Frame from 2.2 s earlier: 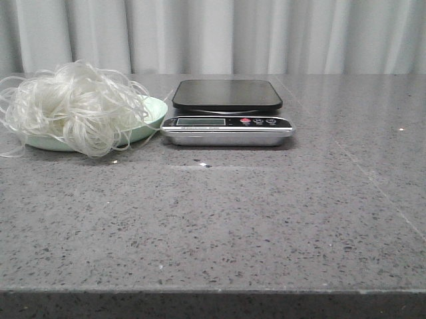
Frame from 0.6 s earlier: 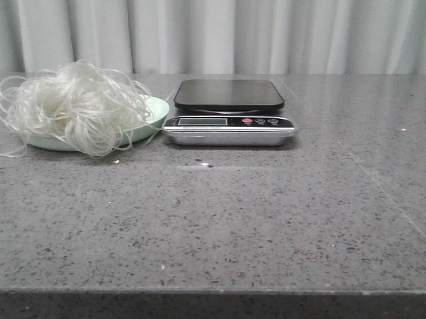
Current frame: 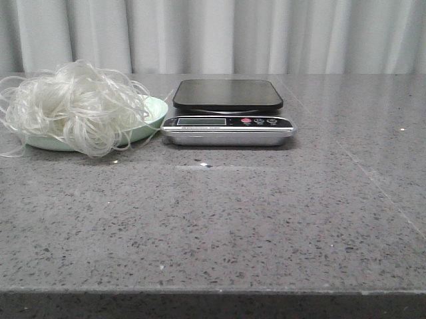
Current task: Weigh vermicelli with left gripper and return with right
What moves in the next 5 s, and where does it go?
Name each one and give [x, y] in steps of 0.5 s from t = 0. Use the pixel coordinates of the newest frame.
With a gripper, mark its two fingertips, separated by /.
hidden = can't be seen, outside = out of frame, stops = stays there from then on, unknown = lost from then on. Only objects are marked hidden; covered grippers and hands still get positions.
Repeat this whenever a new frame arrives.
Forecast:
white vermicelli bundle: [77, 108] [77, 107] [88, 86] [99, 64] [190, 40] [224, 75] stops
left gripper: outside outside outside [75, 35]/[116, 40] outside [190, 47]/[240, 57] outside outside outside outside outside

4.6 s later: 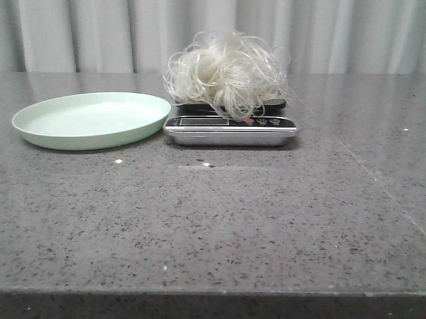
white vermicelli bundle: [224, 74] [224, 74] [224, 74] [224, 74] [218, 76] [129, 78] [84, 88] [93, 100] stops
right gripper: outside outside outside outside [201, 44]/[236, 47] [120, 42]/[151, 45] outside outside outside outside outside

